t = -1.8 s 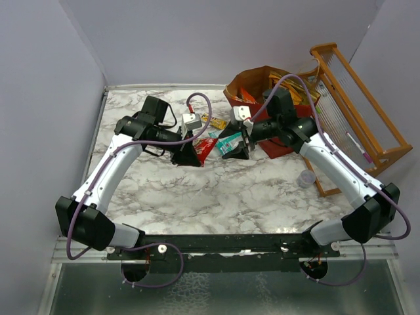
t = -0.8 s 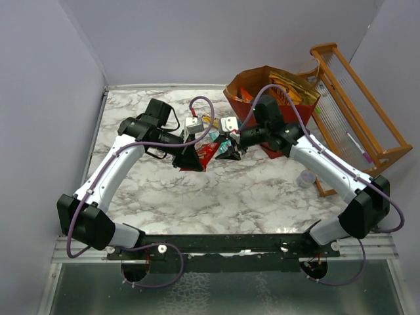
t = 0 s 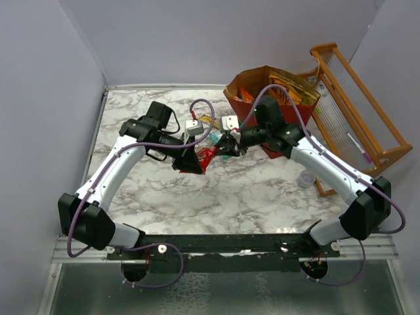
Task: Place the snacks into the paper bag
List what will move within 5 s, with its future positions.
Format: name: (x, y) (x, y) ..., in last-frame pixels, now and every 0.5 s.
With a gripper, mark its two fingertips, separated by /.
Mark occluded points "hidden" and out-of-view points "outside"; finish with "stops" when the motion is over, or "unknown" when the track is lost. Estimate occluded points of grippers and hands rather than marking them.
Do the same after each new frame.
red snack packet: (201, 159) (205, 159) (224, 130) (254, 86) (265, 80) hidden hidden hidden hidden hidden hidden
robot's left gripper: (203, 171)/(203, 172) (202, 170)/(203, 176) (192, 155)/(196, 170) (186, 150)/(193, 166) (185, 151)/(192, 167) (185, 152)/(192, 168) (184, 152)/(192, 168) (184, 152)/(192, 168) (175, 143)/(186, 157) (172, 135)/(187, 148) (187, 134)/(199, 141)
robot's right gripper: (214, 154)/(213, 149) (217, 152)/(217, 151) (242, 127)/(242, 126) (278, 79)/(279, 78) (279, 83)/(280, 82) (278, 104)/(278, 104) (282, 107)/(284, 107) (280, 107)/(286, 105) (273, 110)/(284, 102) (270, 122)/(279, 111) (270, 128)/(279, 117)

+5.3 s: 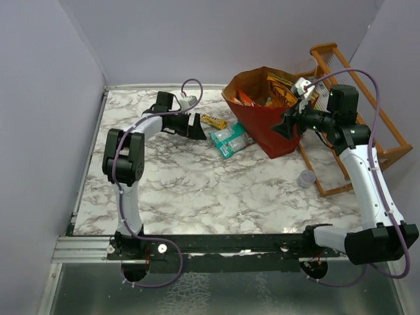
teal snack pouch: (232, 140) (232, 140) (233, 141) (229, 144) (218, 152) (215, 160) (222, 162) (224, 157) (226, 154) (227, 157) (228, 161)
robot's left gripper: (195, 134)/(206, 138) (207, 132)/(215, 134) (215, 135)/(218, 136) (215, 139)/(215, 139) (206, 144)/(206, 145) (209, 153)/(210, 153) (218, 157)/(218, 157) (222, 152)/(222, 153) (225, 147)/(225, 148) (227, 149)/(227, 149) (228, 154)/(228, 154)
robot's right gripper: (272, 127)/(281, 116) (273, 128)/(282, 117) (272, 128)/(281, 118) (273, 132)/(282, 121) (273, 132)/(281, 121) (269, 138)/(276, 126) (266, 142)/(272, 130) (265, 150)/(270, 135) (267, 151)/(271, 131) (258, 151)/(260, 131) (237, 157)/(234, 137)

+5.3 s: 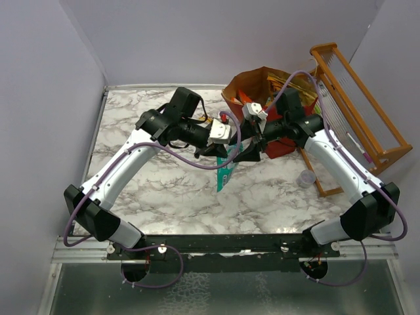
teal snack pouch: (228, 164) (232, 164) (236, 163) (245, 147) (259, 106) (259, 82) (263, 82) (267, 86) (263, 94) stops
robot's left gripper: (228, 156)/(228, 156) (228, 158)/(227, 158) (227, 153)/(226, 158) (200, 122)/(202, 139) (186, 116)/(192, 135) (182, 115)/(189, 137) (181, 116)/(188, 138) (181, 116)/(188, 138) (182, 119)/(189, 140) (183, 122)/(190, 143) (178, 120)/(189, 139)
robot's right gripper: (232, 160)/(228, 145) (230, 161)/(229, 156) (231, 160)/(231, 159) (251, 140)/(251, 139) (267, 95)/(267, 94) (265, 70)/(266, 69) (263, 65)/(264, 65) (273, 77)/(274, 76) (270, 88)/(271, 87) (264, 90)/(274, 83) (263, 89)/(278, 78)

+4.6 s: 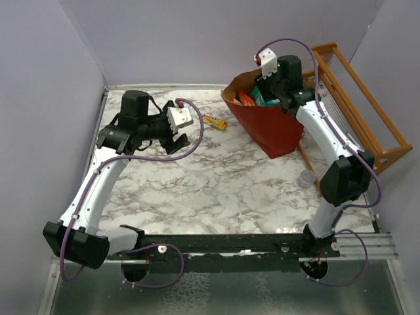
robot's left gripper: (183, 122)/(190, 143) (176, 118)/(189, 137) (172, 115)/(189, 127) (175, 111)/(192, 118) (189, 114)/(202, 115) (196, 114)/(203, 113) (197, 116)/(203, 115) (201, 120)/(205, 119) (204, 121)/(204, 121) (202, 119)/(203, 119) (199, 122)/(200, 122)
robot's right gripper: (263, 91)/(274, 83) (263, 90)/(279, 79) (268, 107)/(284, 93) (273, 125)/(292, 105) (274, 129)/(292, 109) (272, 131)/(289, 112) stops

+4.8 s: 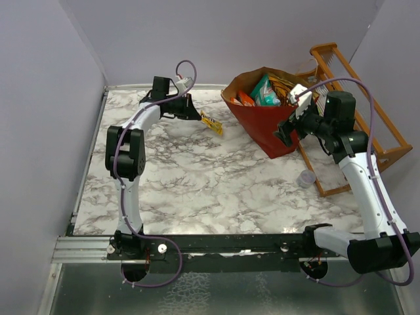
yellow M&M's packet: (211, 123) (207, 127) (221, 137) (237, 146) (240, 145) (242, 141) (243, 140) (252, 125) (265, 93) (267, 79) (261, 85)
robot's left gripper: (201, 118)/(201, 118) (197, 123)/(197, 123) (199, 123)/(199, 123) (224, 136)/(225, 137) (230, 136)/(230, 137) (232, 132)/(232, 133) (232, 132)/(233, 136) (210, 113)/(215, 131) (196, 109)/(204, 129) (191, 111)/(199, 131) (190, 115)/(198, 134)
robot's right gripper: (274, 132)/(292, 113) (270, 134)/(286, 114) (262, 136)/(272, 116) (250, 140)/(253, 119) (243, 151)/(243, 134) (241, 149)/(241, 140) (242, 147)/(242, 143) (250, 138)/(251, 134) (267, 93)/(271, 89) (268, 84)/(272, 81) (262, 89)/(266, 87)

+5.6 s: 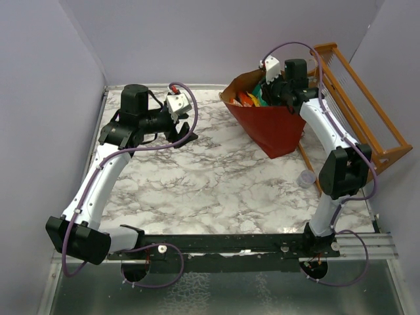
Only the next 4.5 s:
robot's left gripper: (189, 117)/(198, 136) (186, 117)/(196, 135) (155, 103)/(177, 117) (138, 99)/(164, 109) (126, 103)/(154, 109) (120, 113)/(148, 117) (118, 115)/(147, 118) (114, 118)/(143, 122) stops
robot's right gripper: (263, 97)/(267, 94) (265, 95)/(275, 87) (267, 96)/(288, 81) (269, 108)/(290, 96) (281, 115)/(306, 102) (290, 126)/(317, 113) (299, 128)/(327, 117) (302, 128)/(332, 117) (297, 125)/(326, 114) (296, 127)/(324, 115)

